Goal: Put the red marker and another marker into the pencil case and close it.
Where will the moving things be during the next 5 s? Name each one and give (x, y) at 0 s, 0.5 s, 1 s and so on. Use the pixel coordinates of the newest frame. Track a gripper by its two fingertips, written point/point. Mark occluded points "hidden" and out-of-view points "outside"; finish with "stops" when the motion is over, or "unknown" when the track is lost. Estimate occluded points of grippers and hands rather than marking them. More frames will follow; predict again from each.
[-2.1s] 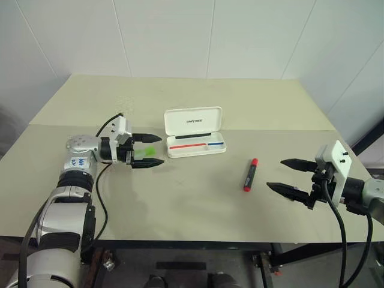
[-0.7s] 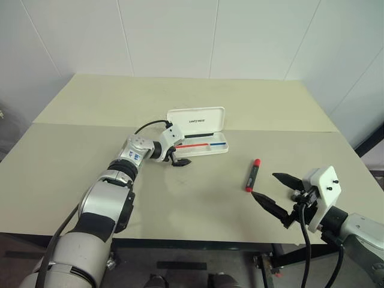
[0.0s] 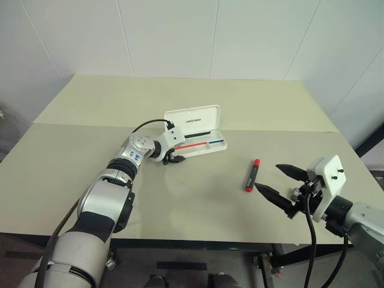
white pencil case: (194, 132) (195, 132) (196, 142) (197, 159) (198, 167) (199, 169) (197, 169) (195, 169) (193, 169) stops
red and black marker: (253, 175) (253, 175) (252, 175) (252, 175) (252, 175) (252, 175) (251, 175) (251, 178) (238, 174) (215, 168) (192, 161)
green highlighter: hidden hidden hidden (140, 154) (140, 154) (140, 154) (139, 154) (136, 155) (135, 155) (133, 155) (131, 155)
small grey eraser: (295, 194) (295, 194) hidden hidden hidden hidden hidden (291, 192) (290, 191) (288, 191) (286, 190)
left gripper: (179, 148)/(186, 158) (179, 148)/(185, 159) (180, 157)/(181, 170) (177, 173)/(176, 188) (177, 179)/(176, 197) (178, 176)/(176, 204) (173, 164)/(173, 194) (152, 159)/(154, 188) (142, 156)/(143, 184) stops
right gripper: (275, 166)/(254, 183) (275, 163)/(255, 182) (272, 162)/(253, 181) (265, 161)/(249, 182) (263, 166)/(248, 187) (264, 167)/(248, 186) (267, 167)/(247, 178) (260, 168)/(242, 173) (242, 166)/(227, 170) (215, 160)/(206, 167) (189, 155)/(185, 164)

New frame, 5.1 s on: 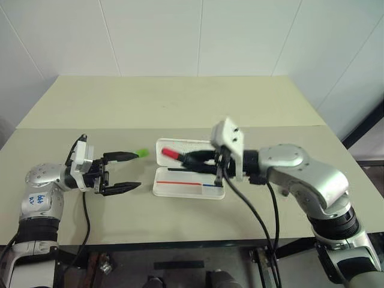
white pencil case: (190, 169) (190, 169) (190, 169) (190, 169) (192, 169) (193, 169) (195, 169) (197, 168) stops
red and black marker: (187, 160) (183, 173) (183, 171) (190, 173) (194, 175) (196, 174) (197, 174) (199, 174) stops
green highlighter: (131, 155) (131, 155) (131, 155) (131, 155) (132, 155) (133, 155) (135, 154) (137, 153) stops
left gripper: (139, 155)/(142, 183) (138, 159)/(141, 187) (136, 161)/(139, 188) (137, 160)/(140, 188) (134, 151)/(139, 178) (129, 137)/(138, 159) (129, 138)/(141, 154) (131, 142)/(143, 157) (130, 141)/(144, 156) (131, 141)/(144, 155) (133, 144)/(144, 155)
right gripper: (184, 154)/(181, 164) (180, 167)/(177, 177) (178, 166)/(177, 174) (180, 164)/(179, 185) (194, 155)/(190, 184) (217, 148)/(208, 176) (228, 148)/(216, 173) stops

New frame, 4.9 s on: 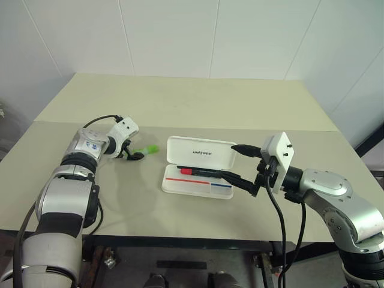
green highlighter: (140, 152) (140, 151) (143, 150) (152, 145) (165, 134) (187, 164) (189, 176) (191, 180) (193, 185) stops
left gripper: (131, 142)/(145, 155) (138, 149)/(144, 155) (140, 148)/(146, 154) (150, 141)/(153, 150) (163, 130)/(163, 141) (185, 159)/(183, 170) (188, 168)/(187, 181) (190, 169)/(188, 186) (192, 170)/(189, 191) (192, 166)/(188, 191) (192, 162)/(187, 187)
right gripper: (230, 147)/(218, 172) (231, 146)/(217, 170) (235, 145)/(220, 170) (244, 152)/(233, 178) (260, 162)/(260, 194) (259, 161)/(257, 193) (260, 164)/(256, 194) (260, 166)/(255, 196) (260, 168)/(254, 197) (251, 164)/(241, 190) (238, 159)/(223, 181)

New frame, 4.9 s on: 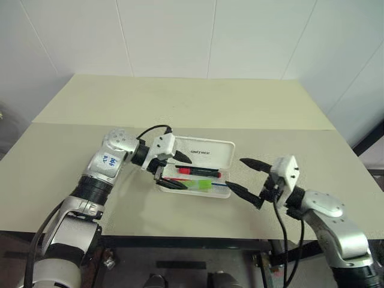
small grey eraser: hidden (293, 191) (293, 191) (293, 191) (293, 191) (293, 191) (292, 191) (291, 191) (291, 191) (287, 190) (286, 180)
left gripper: (192, 163)/(188, 188) (188, 161)/(185, 185) (189, 155)/(185, 180) (184, 151)/(181, 176) (178, 145)/(175, 172) (176, 145)/(174, 171) (170, 132)/(169, 160) (159, 128)/(158, 157) (148, 131)/(147, 158) (150, 134)/(148, 161) (151, 134)/(150, 162)
right gripper: (239, 159)/(225, 182) (227, 160)/(210, 179) (217, 164)/(201, 183) (216, 162)/(200, 181) (216, 161)/(199, 180) (229, 154)/(210, 174) (311, 159)/(286, 174) (308, 172)/(277, 177) (307, 182)/(278, 184) (296, 185)/(274, 187) (291, 175)/(281, 177)

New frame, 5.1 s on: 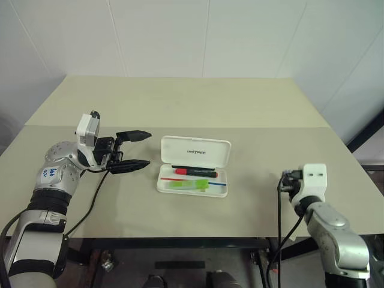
small grey eraser: (286, 177) (264, 172) (239, 180) (216, 186) (216, 188) (216, 189) (216, 188) (217, 189) stops
left gripper: (152, 134)/(151, 162) (152, 135)/(151, 163) (152, 136)/(151, 164) (152, 137)/(151, 164) (153, 137)/(152, 165) (155, 138)/(154, 166) (156, 138)/(155, 164) (158, 136)/(158, 152) (160, 133)/(160, 139) (163, 130)/(163, 133) (168, 132)/(168, 136)
right gripper: (290, 173)/(283, 175) (266, 169)/(260, 173) (238, 176)/(233, 182) (213, 182)/(209, 189) (213, 179)/(210, 192) (213, 177)/(211, 196) (217, 173)/(213, 199) (228, 166)/(222, 194) (238, 160)/(232, 189) (245, 157)/(238, 186) (249, 158)/(240, 186)

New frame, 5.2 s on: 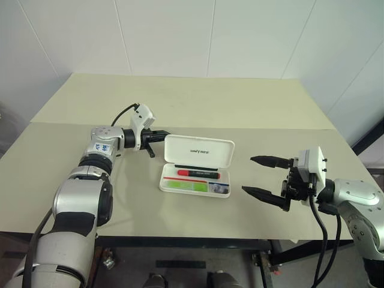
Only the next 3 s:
white pencil case: (197, 166) (197, 171) (197, 177) stops
left gripper: (170, 133)/(170, 137) (177, 145)/(176, 149) (182, 160)/(181, 163) (183, 164)/(182, 168) (181, 154)/(181, 163) (180, 144)/(180, 159) (172, 141)/(172, 163)
right gripper: (250, 158)/(241, 187) (260, 152)/(253, 180) (271, 144)/(267, 171) (277, 141)/(274, 168) (278, 142)/(275, 169) (280, 142)/(276, 169) (284, 141)/(279, 168)

